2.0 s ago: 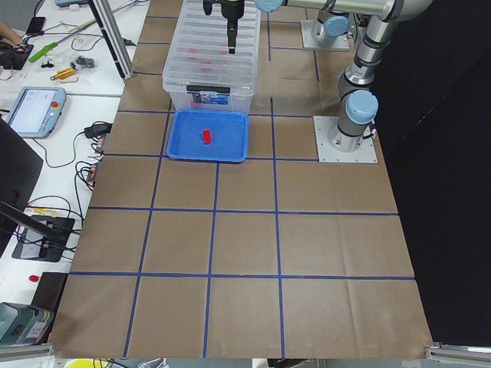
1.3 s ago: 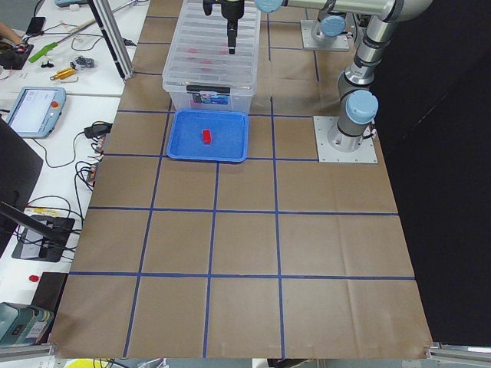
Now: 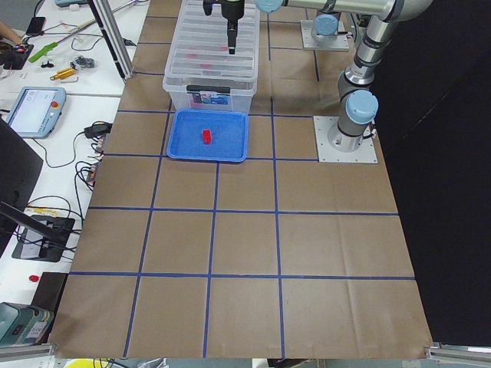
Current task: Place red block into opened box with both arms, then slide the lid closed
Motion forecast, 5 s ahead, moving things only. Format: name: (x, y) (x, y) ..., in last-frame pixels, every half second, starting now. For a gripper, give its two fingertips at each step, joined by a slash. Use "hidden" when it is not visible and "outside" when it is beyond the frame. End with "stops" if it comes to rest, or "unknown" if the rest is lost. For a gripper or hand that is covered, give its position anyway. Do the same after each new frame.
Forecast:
red block: (206, 136) (206, 136) (206, 136) (206, 136) (206, 136) (206, 136) (206, 136) (206, 136) (206, 136) (207, 125) (207, 105)
clear ribbed plastic lid: (216, 31) (217, 23) (219, 15) (219, 11) stops
black two-finger gripper: (232, 54)/(232, 46) (232, 54)/(232, 46) (232, 54)/(232, 46) (225, 59)/(233, 50) (214, 67)/(234, 56) (207, 88)/(229, 81) (201, 109)/(223, 106) (197, 127)/(219, 127) (197, 135)/(217, 135) (198, 127)/(216, 126) (200, 106)/(214, 105)

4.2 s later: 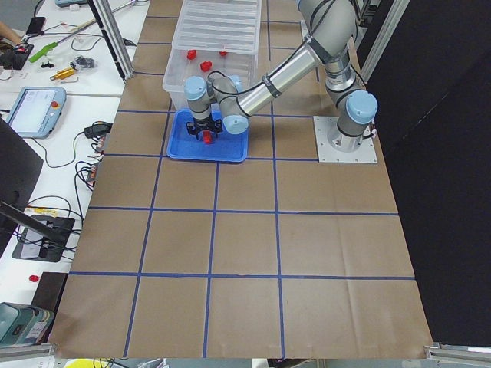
red block: (206, 136) (207, 117) (207, 97) (209, 79) (212, 70) hidden hidden hidden hidden hidden hidden
black two-finger gripper: (197, 139)/(216, 138) (199, 118)/(215, 117) (201, 97)/(213, 96) (204, 79)/(214, 78) (207, 73)/(217, 71) (205, 80)/(216, 79) (203, 87)/(215, 86) (205, 80)/(221, 77) (210, 63)/(231, 57) (216, 55)/(233, 45) (221, 54)/(231, 41)

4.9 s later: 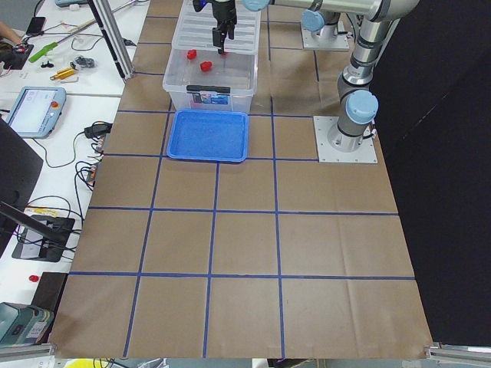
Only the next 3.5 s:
clear ribbed plastic lid: (219, 9) (219, 13) (218, 18) (218, 22) (216, 28) (215, 33) stops
black two-finger gripper: (221, 54)/(232, 40) (222, 55)/(230, 43) (224, 55)/(228, 46) stops

